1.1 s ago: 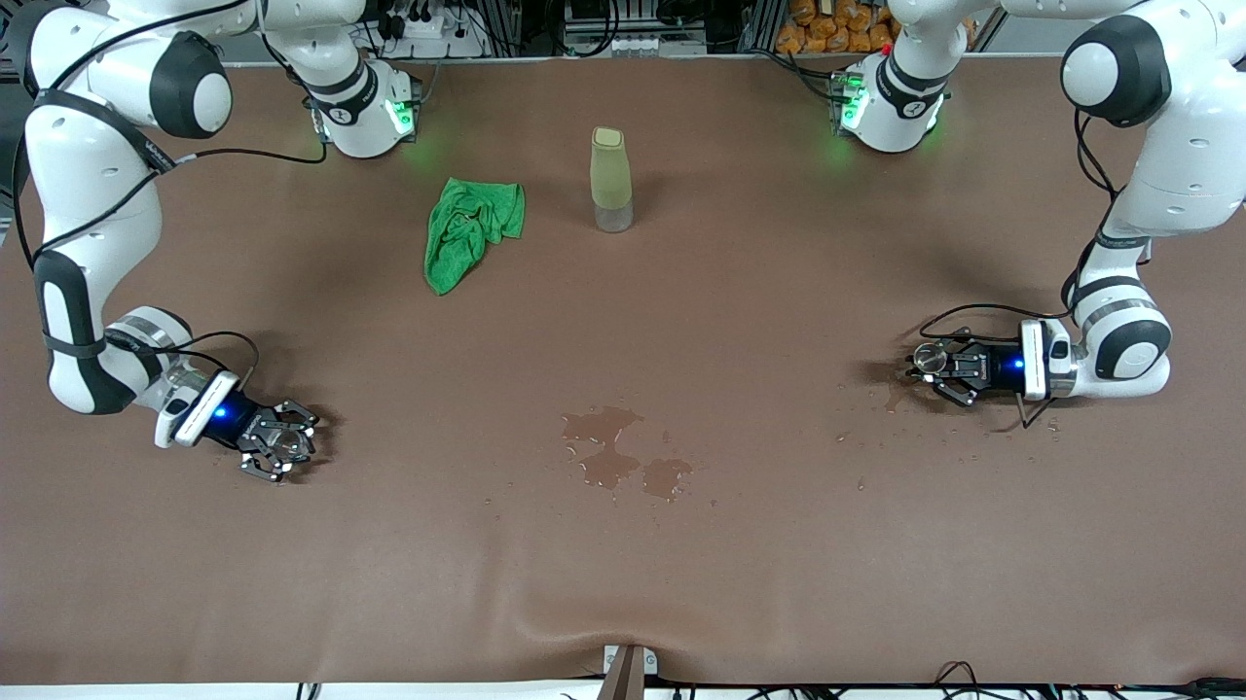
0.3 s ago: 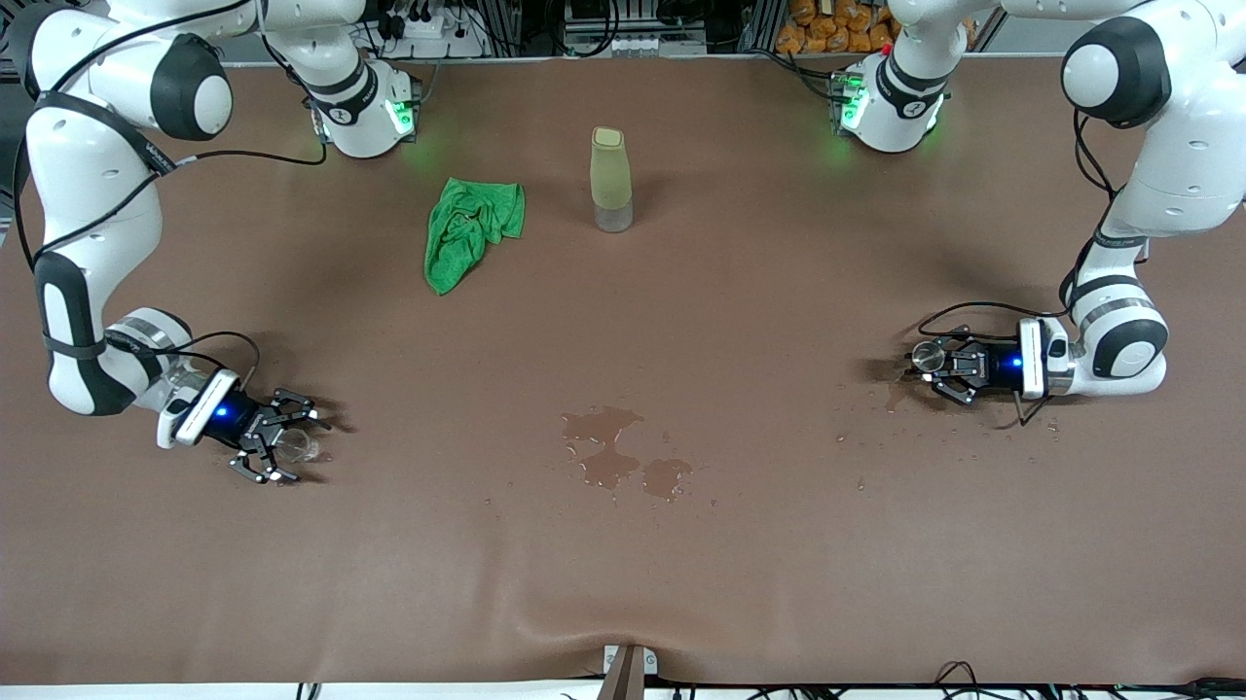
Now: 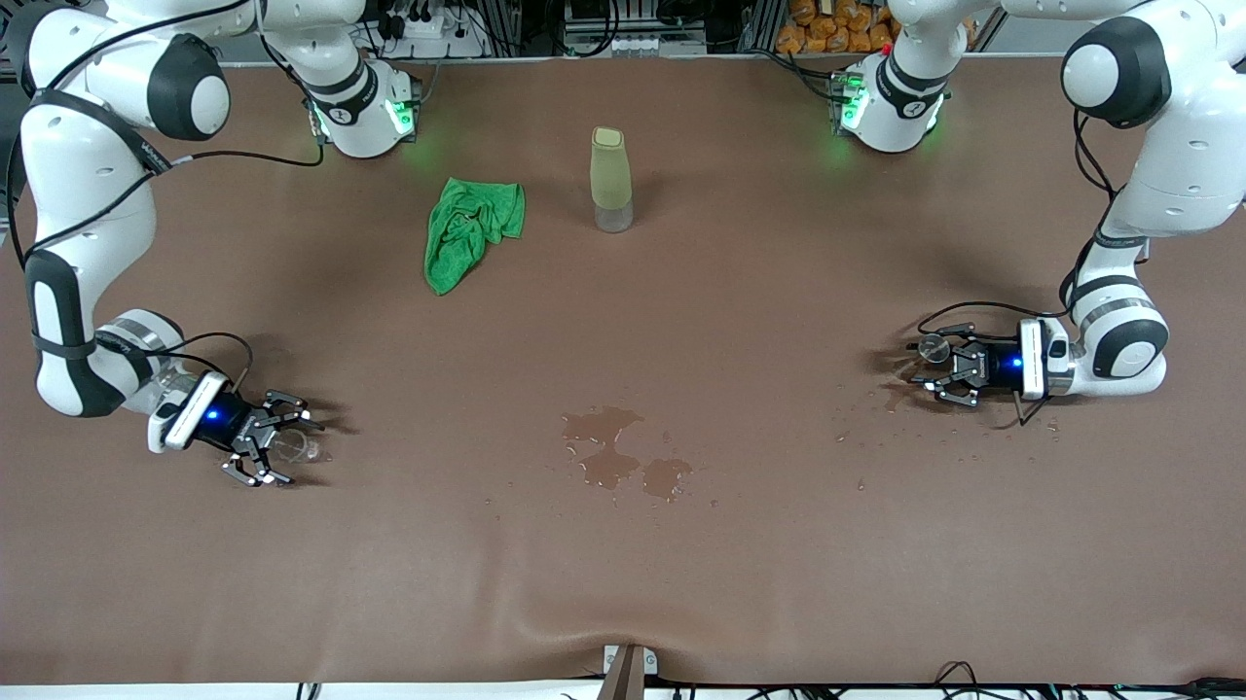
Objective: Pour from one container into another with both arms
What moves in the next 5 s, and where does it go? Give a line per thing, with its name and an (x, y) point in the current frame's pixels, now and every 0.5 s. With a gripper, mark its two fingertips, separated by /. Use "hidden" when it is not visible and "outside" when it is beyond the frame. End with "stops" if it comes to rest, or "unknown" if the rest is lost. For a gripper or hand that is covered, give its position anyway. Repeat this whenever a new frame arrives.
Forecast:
robot's left gripper: (909, 348)/(909, 380) (933, 340)/(934, 391) (984, 335)/(980, 384) (1053, 319)/(1053, 361) (1105, 296)/(1110, 332) (1111, 264)/(1128, 290) (1105, 244)/(1159, 250) (1065, 239)/(1137, 242) (1040, 231)/(1114, 233) (1048, 215)/(1127, 216) (1048, 216)/(1128, 216)
robot's right gripper: (291, 481)/(319, 432) (274, 477)/(291, 422) (217, 484)/(224, 429) (202, 454)/(217, 417) (165, 405)/(208, 380) (95, 369)/(170, 355) (90, 287)/(165, 286) (87, 251)/(163, 260) (38, 267)/(113, 281) (32, 267)/(109, 275) (46, 257)/(126, 255)

